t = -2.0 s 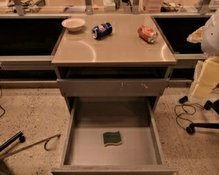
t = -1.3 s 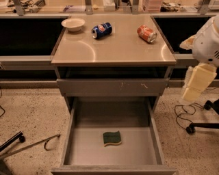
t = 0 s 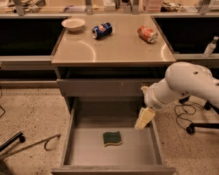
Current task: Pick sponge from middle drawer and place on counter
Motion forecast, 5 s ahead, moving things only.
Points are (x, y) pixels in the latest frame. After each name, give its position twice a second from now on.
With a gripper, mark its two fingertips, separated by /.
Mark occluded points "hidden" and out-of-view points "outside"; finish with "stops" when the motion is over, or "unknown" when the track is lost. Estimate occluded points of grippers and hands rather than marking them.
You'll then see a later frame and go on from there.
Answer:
robot gripper: (137, 129)/(141, 88) (135, 130)/(140, 92) (131, 134)/(136, 99) (125, 140)/(131, 107) (119, 145)/(127, 115) (118, 146)/(125, 116) (114, 150)/(119, 119) (112, 153)/(116, 122) (110, 154)/(113, 124) stops

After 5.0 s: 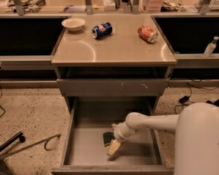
green and yellow sponge: (112, 138) (112, 139) (110, 142) (110, 139) (111, 129) (106, 111) (105, 108) (104, 107) (102, 97) (95, 78) (92, 65)
robot gripper: (109, 155)/(113, 125) (109, 153)/(113, 129) (108, 148)/(112, 134) (109, 145)/(111, 131) (111, 135)/(112, 122) (107, 117)/(106, 104) (107, 115)/(106, 100) (107, 113)/(104, 99) (104, 104)/(101, 89) (98, 85)/(94, 69) (94, 72)/(90, 56)

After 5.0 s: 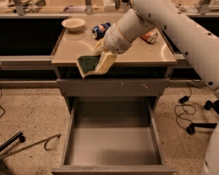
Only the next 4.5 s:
green and yellow sponge: (92, 65) (95, 57) (101, 47) (106, 43) (108, 45) (110, 49) (112, 50) stops
robot gripper: (94, 72)/(90, 56) (97, 64)/(94, 49) (102, 53)/(100, 38) (105, 49)/(106, 36) (107, 51)/(109, 38) (109, 54)/(111, 41) (110, 55)/(113, 42) (110, 56)/(114, 41) (111, 58)/(116, 38) (112, 59)/(118, 36)

